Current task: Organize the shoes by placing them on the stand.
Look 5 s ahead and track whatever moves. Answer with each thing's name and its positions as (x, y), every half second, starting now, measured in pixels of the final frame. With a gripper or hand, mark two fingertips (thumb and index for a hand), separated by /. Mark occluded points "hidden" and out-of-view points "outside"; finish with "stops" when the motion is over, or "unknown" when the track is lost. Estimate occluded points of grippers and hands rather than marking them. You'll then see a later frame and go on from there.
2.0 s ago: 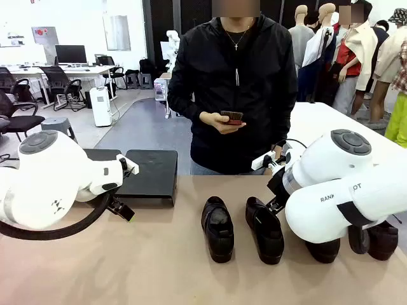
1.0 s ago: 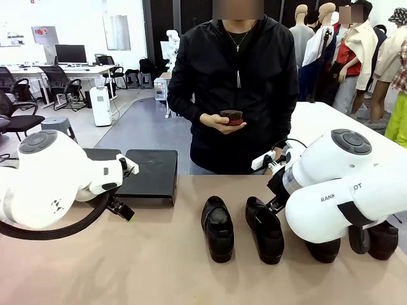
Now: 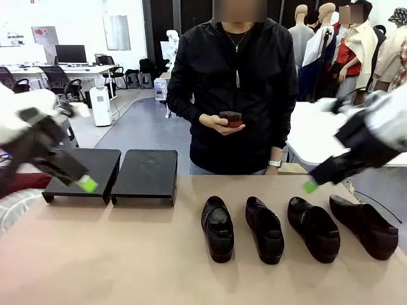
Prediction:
black leather shoe: (314, 229) (314, 229) (314, 229) (315, 228) (298, 183) (251, 150) (235, 142) (232, 140) (232, 140) (234, 141) (249, 155)
shoe brush with red wooden back: (231, 119) (232, 120) (232, 123) (232, 123) (235, 122) (217, 117) (219, 114) (223, 118) (216, 117) (205, 112) (206, 114)
hand on the left: (227, 122)/(244, 126) (229, 123)/(246, 127) (227, 124)/(243, 131) (225, 125)/(241, 133) (229, 122)/(245, 130) (212, 116)/(227, 124) (215, 112)/(226, 116) (220, 114)/(229, 116) (212, 113)/(223, 117) (200, 111)/(214, 119) (201, 116)/(216, 121)
hand on the right: (265, 177)/(268, 186) (283, 178)/(286, 191) (323, 185)/(328, 207) (325, 224)/(340, 242) (312, 174)/(322, 196) (261, 140)/(268, 162) (245, 132)/(251, 153) (243, 129)/(248, 151) (242, 129)/(248, 151) (245, 129)/(251, 151) (261, 144)/(267, 167)
robot's left gripper: (87, 188)/(68, 182) (13, 196)/(6, 195) stops
robot's right gripper: (337, 183)/(311, 188) outside outside/(402, 178) outside/(399, 178) (403, 183)/(374, 179) outside outside/(394, 186) (302, 176)/(274, 182) (394, 176)/(365, 171) outside/(404, 187) (329, 176)/(300, 171)

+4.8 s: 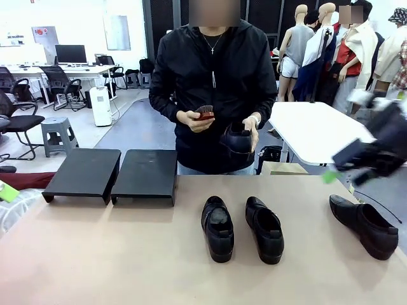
black leather shoe: (236, 142) (268, 175) (300, 208) (319, 228) (319, 231) (319, 233) stops
shoe brush with red wooden back: (204, 113) (210, 116) (215, 119) (217, 121) (213, 119) (209, 116) (207, 115) (205, 115) (204, 114) (208, 116) (214, 117)
hand on the left: (199, 115)/(214, 119) (204, 118)/(219, 123) (208, 121)/(224, 126) (210, 122)/(226, 127) (207, 120)/(222, 125) (204, 118)/(219, 122) (202, 117)/(217, 121) (201, 117)/(215, 121) (200, 116)/(214, 121) (204, 118)/(218, 122) (210, 119)/(224, 123)
hand on the right: (247, 130)/(252, 152) (282, 166)/(289, 189) (317, 201)/(326, 227) (327, 215)/(336, 240) (297, 196)/(304, 214) (268, 177)/(272, 189) outside outside outside outside outside
robot's right gripper: (366, 187)/(336, 181) (374, 166)/(344, 157) outside outside outside (308, 160)/(276, 162) (261, 183)/(230, 184) (261, 183)/(231, 183) (244, 216)/(213, 216) (244, 233)/(216, 227) (239, 235)/(215, 229)

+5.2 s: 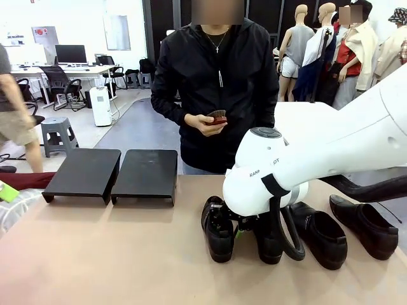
black leather shoe with grey insole: (218, 229) (215, 229) (211, 230) (150, 254) (139, 248) (137, 252) stops
black leather shoe: (366, 227) (366, 227) (366, 227) (366, 227) (366, 227) (366, 227) (365, 211) (325, 184) hidden hidden (242, 137)
shoe brush with red wooden back: (216, 118) (226, 118) (229, 119) (229, 121) (226, 122) (228, 124) (226, 124) (221, 121) hidden hidden (202, 113)
hand on the left: (213, 119)/(226, 123) (223, 119)/(237, 124) (225, 121)/(239, 126) (223, 121)/(237, 130) (221, 123)/(235, 130) (223, 125)/(237, 132) (220, 125)/(234, 132) (216, 122)/(230, 128) (209, 120)/(223, 125) (202, 118)/(217, 122) (197, 115)/(212, 120)
hand on the right: outside (286, 152)/(294, 165) outside outside (385, 215)/(404, 233) (380, 224)/(397, 236) (382, 210)/(401, 230) (342, 172)/(359, 198) outside outside (246, 121)/(256, 149)
robot's right gripper: (235, 236)/(217, 232) (226, 236)/(223, 235) (222, 237)/(220, 237) (165, 261)/(164, 261) (151, 255)/(150, 255) (149, 258)/(141, 257) (175, 242)/(151, 238) (250, 229)/(219, 229) (202, 239)/(171, 247) (183, 239)/(152, 249) (254, 217)/(221, 214)

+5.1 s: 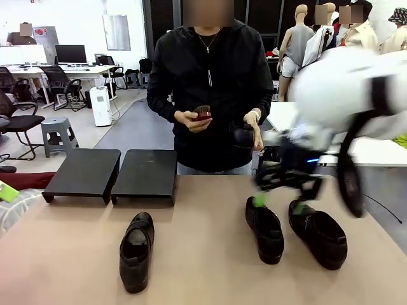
black leather shoe: (242, 137) (242, 137) (248, 138) (256, 137) (259, 137) (258, 137) (255, 136) stops
shoe brush with red wooden back: (202, 113) (209, 109) (234, 116) (242, 118) (244, 118) (241, 117) (237, 116) (234, 116) (237, 116) (243, 116) (244, 117)
hand on the left: (196, 115)/(211, 119) (206, 107)/(218, 116) (231, 111)/(242, 112) (241, 111)/(251, 113) (245, 111)/(255, 113) (242, 110)/(253, 114) (238, 109)/(249, 113) (235, 109)/(245, 113) (235, 109)/(246, 112) (237, 109)/(248, 111) (238, 110)/(249, 113)
hand on the right: (246, 121)/(256, 149) (247, 121)/(254, 149) (258, 126)/(260, 151) (265, 123)/(268, 151) (268, 121)/(272, 150) (267, 121)/(271, 150) (265, 121)/(272, 146) (263, 121)/(269, 144) (262, 121)/(268, 145) (263, 122)/(268, 146) (263, 124)/(268, 149)
robot's left gripper: (13, 197)/(6, 196) (13, 197)/(6, 196) (13, 197)/(6, 196) (13, 197)/(6, 196) (13, 197)/(6, 196) (53, 208)/(36, 208) (77, 214)/(54, 215) (77, 214)/(54, 215) (113, 217)/(82, 220) (147, 233)/(115, 232) (165, 251)/(132, 252)
robot's right gripper: (283, 213)/(250, 206) (401, 205)/(380, 174) (402, 207)/(386, 175) stops

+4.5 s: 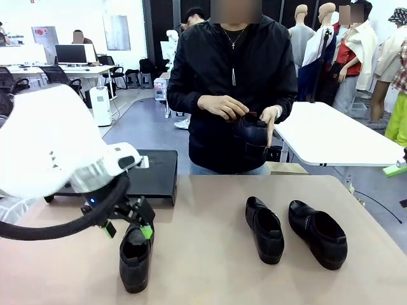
black leather shoe with grey insole: (137, 252) (137, 252) (137, 252) (137, 252) (137, 252) (137, 246) (109, 207) (112, 221) (127, 189) (133, 168) (128, 163)
robot's left gripper: (147, 233)/(115, 232) (165, 251)/(132, 252) (168, 251)/(136, 252) (162, 253)/(142, 254) (154, 257)/(150, 257) (150, 250)/(149, 250) (112, 217)/(111, 216) (115, 227)/(114, 227) (129, 190)/(128, 190) (151, 163)/(150, 163) (138, 168)/(137, 168)

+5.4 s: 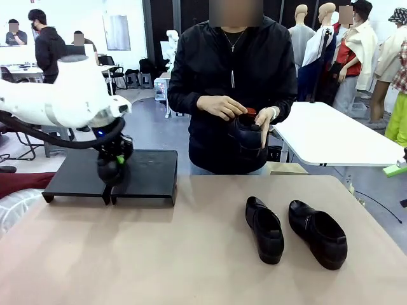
black leather shoe with grey insole: (115, 159) (76, 160) (73, 163) (75, 163) stops
black leather shoe: (247, 136) (247, 137) (249, 136) (249, 135) (248, 134) (248, 134) (247, 132) (245, 131) stops
shoe brush with red wooden back: (244, 114) (245, 114) (245, 112) (244, 112) (243, 112) (242, 111) (238, 111) (229, 109) (210, 98) stops
hand on the left: (236, 109)/(247, 112) (237, 109)/(247, 112) (236, 108)/(247, 111) (235, 107)/(245, 110) (235, 107)/(245, 110) (234, 106)/(245, 109) (230, 106)/(241, 109) (221, 105)/(233, 109) (204, 100)/(219, 105) (205, 98)/(220, 104) (208, 100)/(223, 104)
hand on the right: (258, 125)/(263, 147) (259, 125)/(265, 148) (261, 123)/(266, 146) (260, 122)/(266, 145) (260, 121)/(266, 144) (260, 120)/(266, 143) (258, 119)/(265, 142) (256, 118)/(263, 141) stops
robot's left gripper: (123, 162)/(122, 162) (85, 159)/(84, 159) (81, 163)/(80, 163) (83, 157)/(82, 157) (83, 161)/(81, 161) (86, 156)/(72, 156) (100, 151)/(79, 152) (32, 169)/(35, 172) (26, 178)/(32, 179) (24, 175)/(31, 176) (23, 175)/(31, 177)

